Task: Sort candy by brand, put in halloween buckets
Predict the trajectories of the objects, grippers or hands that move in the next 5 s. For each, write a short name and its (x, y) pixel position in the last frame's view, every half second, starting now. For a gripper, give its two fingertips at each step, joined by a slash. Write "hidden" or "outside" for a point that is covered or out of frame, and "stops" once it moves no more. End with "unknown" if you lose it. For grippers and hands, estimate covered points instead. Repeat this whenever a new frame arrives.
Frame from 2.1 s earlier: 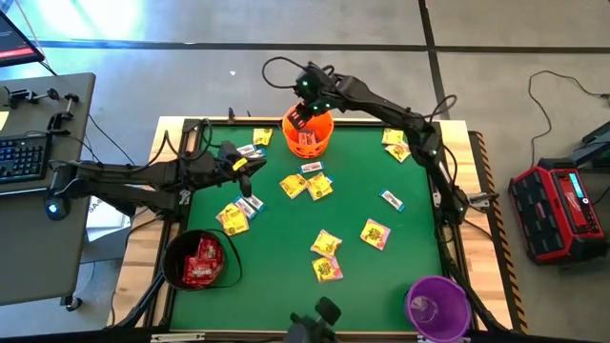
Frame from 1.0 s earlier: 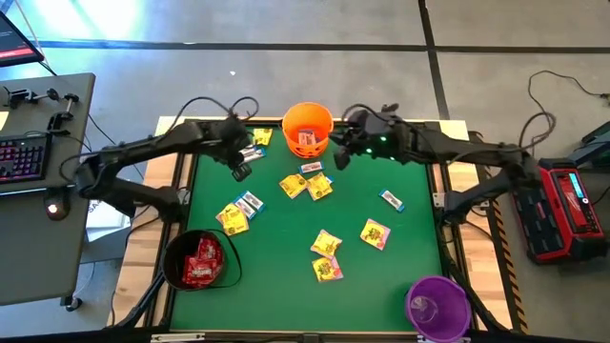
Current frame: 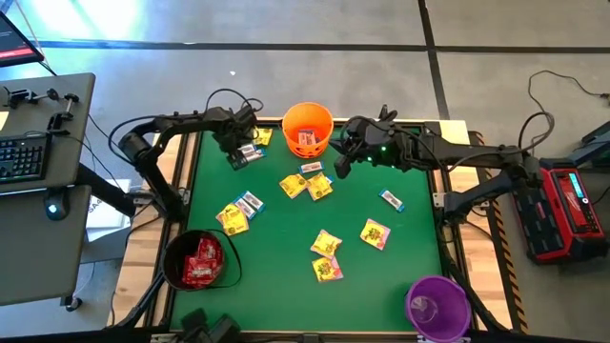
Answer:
white and blue candy bar: (244, 151) (244, 150) (243, 147) (238, 145) (237, 141) (255, 129) (285, 114) (295, 117) (301, 123) (304, 131) (303, 134)
robot's left gripper: (229, 150)/(234, 159) (233, 149)/(239, 157) (234, 152)/(237, 157) (229, 152)/(230, 154) (230, 148)/(230, 148) (242, 141)/(242, 141) (277, 120)/(277, 120) (297, 123)/(297, 123) (300, 132)/(300, 132) (302, 132)/(302, 132) (308, 134)/(308, 134)

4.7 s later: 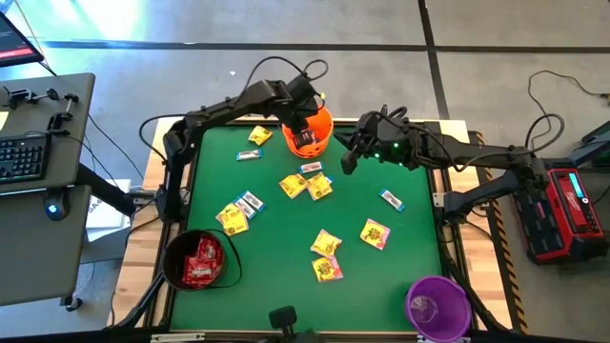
white and blue candy bar: (253, 201) (253, 201) (253, 201) (253, 201) (253, 201) (253, 200) (258, 194) (270, 184) (284, 168) (277, 171) (271, 173)
robot's left gripper: (305, 128)/(305, 128) (296, 147)/(296, 147) (246, 188)/(246, 188) (246, 196)/(245, 201) (252, 194)/(249, 202) (251, 195)/(248, 202) (251, 195)/(250, 196) (254, 193)/(254, 193) (277, 169)/(277, 169) (296, 123)/(296, 123) (302, 120)/(302, 120)

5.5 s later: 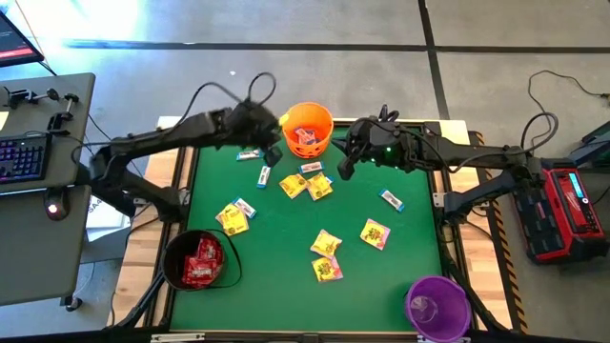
white and blue candy bar: (264, 176) (264, 176) (264, 176) (264, 176) (264, 176) (264, 176) (264, 176) (264, 176) (264, 177) (265, 175) (270, 157)
robot's left gripper: (281, 138)/(281, 138) (265, 169)/(265, 169) (262, 184)/(263, 184) (262, 174)/(268, 177) (264, 174)/(271, 177) (264, 171)/(269, 173) (262, 170)/(270, 173) (262, 169)/(270, 173) (263, 174)/(270, 177) (264, 174)/(268, 176) (266, 166)/(266, 166)

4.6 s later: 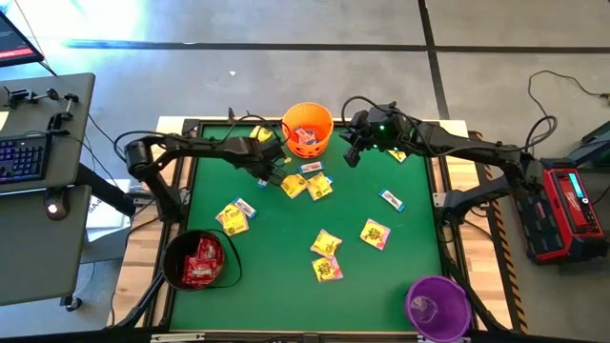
white and blue candy bar: (265, 174) (272, 152) (280, 138) (292, 134) (304, 131) (311, 129) hidden hidden hidden hidden (304, 135)
robot's left gripper: (265, 173)/(267, 174) (265, 163)/(266, 163) (278, 121)/(279, 121) (301, 108)/(301, 108) (306, 125)/(307, 125) (306, 126)/(309, 128) (317, 123)/(322, 128) (322, 112)/(328, 117) (323, 125)/(328, 130) (299, 130)/(304, 134) (285, 137)/(291, 141)
robot's right gripper: (339, 135)/(339, 135) (339, 135)/(339, 135) (339, 135)/(339, 135) (340, 134)/(340, 134) (340, 134)/(340, 134) (340, 134)/(340, 134) (337, 145)/(337, 145) (344, 177)/(344, 177) (331, 183)/(335, 179) (326, 181)/(330, 177) (327, 182)/(328, 181)

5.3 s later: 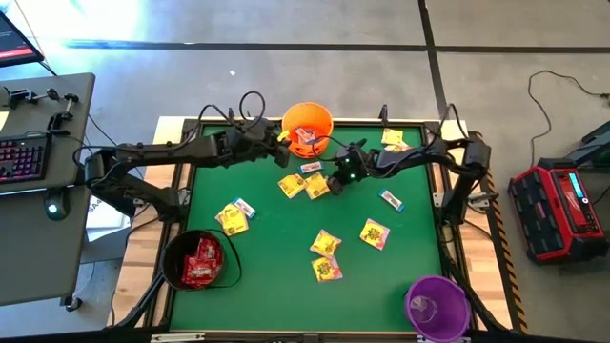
white and blue candy bar: (323, 181) (327, 179) (332, 172) (332, 172) (332, 172) (332, 169) (346, 176) (350, 184) (351, 186) (349, 186) (345, 189)
robot's right gripper: (330, 180)/(330, 180) (332, 171)/(332, 171) (328, 164)/(328, 164) (334, 171)/(342, 167) (332, 167)/(343, 166) (334, 166)/(342, 163) (344, 174)/(346, 171) (347, 178)/(348, 176) (339, 186)/(343, 175) (337, 188)/(340, 180) (334, 184)/(334, 184)

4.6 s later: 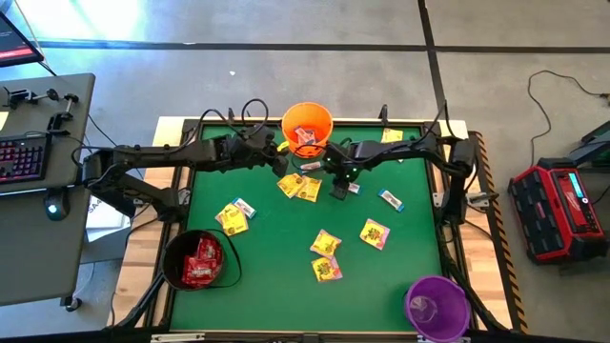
white and blue candy bar: (349, 186) (343, 190) (335, 189) (324, 184) (327, 182) (333, 182) stops
robot's left gripper: (285, 148)/(288, 151) (285, 148)/(288, 151) (285, 148)/(288, 151) (285, 148)/(288, 151) (285, 148)/(288, 151) (288, 156)/(291, 159) (292, 161)/(292, 161) stops
robot's right gripper: (336, 186)/(339, 182) (334, 183)/(334, 183) (332, 179)/(332, 179) (325, 173)/(325, 173) (315, 161)/(315, 161) (335, 173)/(337, 170) (327, 179)/(337, 171) (328, 181)/(336, 175) (330, 180)/(332, 178) (331, 177)/(331, 177) (329, 173)/(329, 173)

